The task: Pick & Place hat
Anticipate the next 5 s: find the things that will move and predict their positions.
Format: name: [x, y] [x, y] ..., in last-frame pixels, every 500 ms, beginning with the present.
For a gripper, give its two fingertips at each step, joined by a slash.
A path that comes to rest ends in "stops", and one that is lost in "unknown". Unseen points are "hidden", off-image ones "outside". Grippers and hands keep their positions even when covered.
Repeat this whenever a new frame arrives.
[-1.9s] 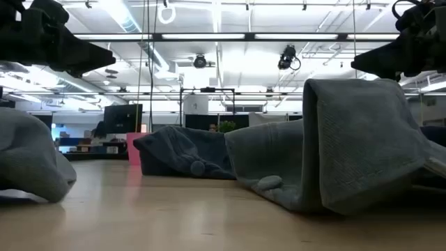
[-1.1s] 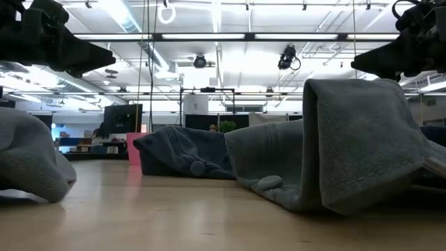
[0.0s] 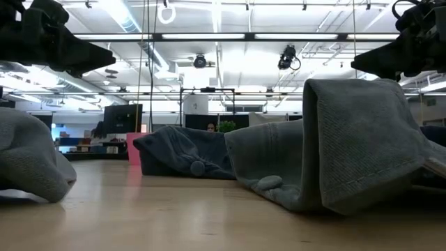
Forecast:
robot's left gripper: [115, 59]/[112, 54] [115, 59]/[112, 54] [115, 59]/[112, 54] [115, 59]/[112, 54] [115, 59]/[112, 54] [115, 59]/[112, 54] [115, 59]/[112, 52] [114, 29]/[111, 19] [126, 40]/[124, 34] [148, 54]/[152, 51] [148, 59]/[151, 56]
robot's right gripper: [354, 60]/[351, 64] [354, 60]/[351, 65] [354, 60]/[351, 64] [354, 60]/[351, 65] [354, 60]/[351, 65] [354, 60]/[351, 65] [354, 60]/[351, 64] [355, 58]/[352, 65] [357, 15]/[352, 24] [321, 9]/[319, 20] [436, 107]/[435, 112]

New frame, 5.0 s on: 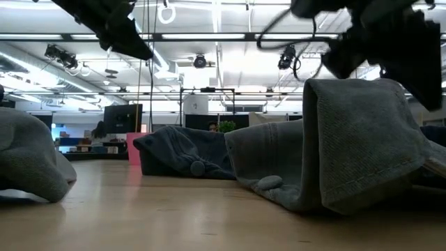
dark navy cap: [424, 153] [424, 154] [416, 145] [369, 94] [317, 78] [319, 127] hidden hidden hidden hidden hidden
robot's left gripper: [148, 59]/[151, 56] [144, 63]/[147, 62] [143, 65]/[146, 63] [148, 58]/[152, 56] [149, 57]/[151, 56] [148, 58]/[151, 57] [147, 60]/[149, 59] [147, 60]/[149, 59] [148, 60]/[150, 58] [145, 64]/[146, 62] [144, 65]/[146, 63]
robot's right gripper: [436, 107]/[435, 112] outside outside [345, 63]/[345, 63] [298, 51]/[298, 51] [299, 111]/[299, 111] [309, 127]/[308, 126] [306, 114]/[302, 111] [249, 60]/[251, 63] [247, 58]/[251, 66] [231, 126]/[240, 127]

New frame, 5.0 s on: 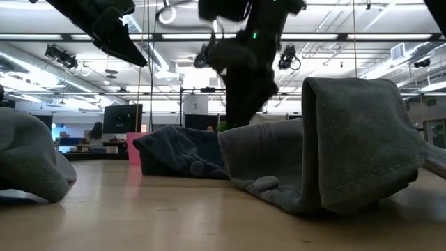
blue denim cap: [203, 153] [228, 127] hidden hidden hidden hidden hidden hidden hidden hidden hidden
gray cap: [17, 155] [17, 155] [17, 155] [17, 155] [17, 155] [17, 155] [17, 155] [17, 155] [15, 155] [13, 156] [41, 143]
robot's left gripper: [144, 65]/[146, 63] [142, 67]/[143, 66] [142, 67]/[143, 66] [142, 67]/[143, 66] [142, 67]/[143, 66] [142, 67]/[143, 66] [143, 67]/[143, 64] [124, 40]/[114, 23] [50, 105]/[32, 87] [9, 120]/outside outside
robot's right gripper: [231, 126]/[240, 127] [240, 147]/[241, 147] [301, 69]/[301, 69] [323, 99]/[323, 99] [333, 122]/[333, 121] [314, 129]/[317, 125] [291, 79]/[294, 79] [286, 63]/[290, 65] [282, 58]/[286, 61] stops

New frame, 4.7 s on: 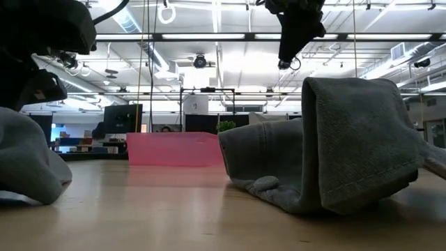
gray cap: [12, 156] [60, 133] [108, 111] [155, 88] [159, 108] [163, 129] [166, 142] [166, 142] [167, 143] [171, 143] [174, 143]
robot's left gripper: outside outside [79, 59]/[78, 59] [168, 56]/[168, 56] [182, 86]/[182, 86] [186, 119]/[185, 120] [190, 112]/[189, 115] [162, 83]/[163, 82] [146, 126]/[149, 128] [161, 126]/[161, 126] [162, 124]/[162, 124]
robot's right gripper: [281, 58]/[285, 60] [280, 57]/[284, 60] [278, 57]/[282, 59] [278, 57]/[282, 59] [278, 57]/[281, 59] [277, 57]/[280, 58] [277, 56]/[280, 58] [285, 45]/[288, 49] [290, 33]/[293, 38] stops

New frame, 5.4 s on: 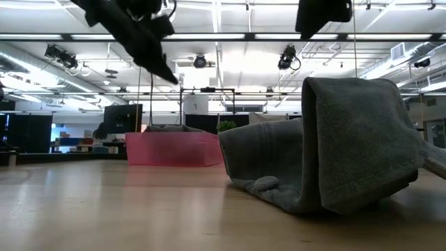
gray cap: [334, 149] [334, 149] [347, 162] [348, 166] [325, 156] [298, 147] [272, 142] [246, 138] [235, 138] [225, 137] [212, 133]
robot's left gripper: [177, 82]/[175, 80] [183, 55]/[171, 49] [179, 65]/[171, 62] [179, 65]/[171, 62] [178, 64]/[170, 59] [202, 44]/[194, 34] [220, 97]/[220, 96] [225, 82]/[224, 80] [223, 93]/[223, 90] [219, 99]/[219, 98] [213, 97]/[213, 97]
robot's right gripper: [300, 32]/[304, 40] [331, 49]/[336, 56] [339, 117]/[348, 122] [336, 149]/[347, 152] [346, 145]/[347, 145] [285, 105]/[285, 105] [258, 105]/[258, 105] [255, 103]/[255, 103] [251, 102]/[251, 102] [240, 99]/[240, 99] [248, 103]/[249, 104]

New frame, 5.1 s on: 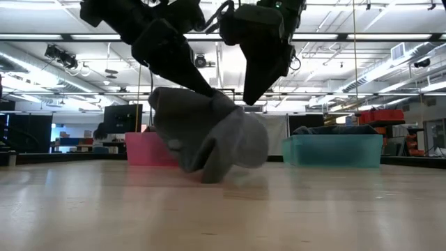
gray cap: [209, 132] [197, 132] [184, 131] [183, 135] stops
robot's left gripper: [211, 92]/[211, 92] [191, 52]/[191, 52] [182, 109]/[182, 109] [179, 122]/[182, 123] [149, 54]/[152, 52] outside [127, 30]/[125, 23] [130, 51]/[128, 45] [131, 60]/[128, 54] [127, 49]/[122, 42] [114, 23]/[105, 14]
robot's right gripper: [246, 101]/[248, 102] [284, 69]/[286, 69] [294, 43]/[295, 42] [300, 16]/[302, 15] outside [335, 10]/[333, 15] [356, 29]/[349, 34] [361, 54]/[355, 58] [356, 57]/[351, 61] stops

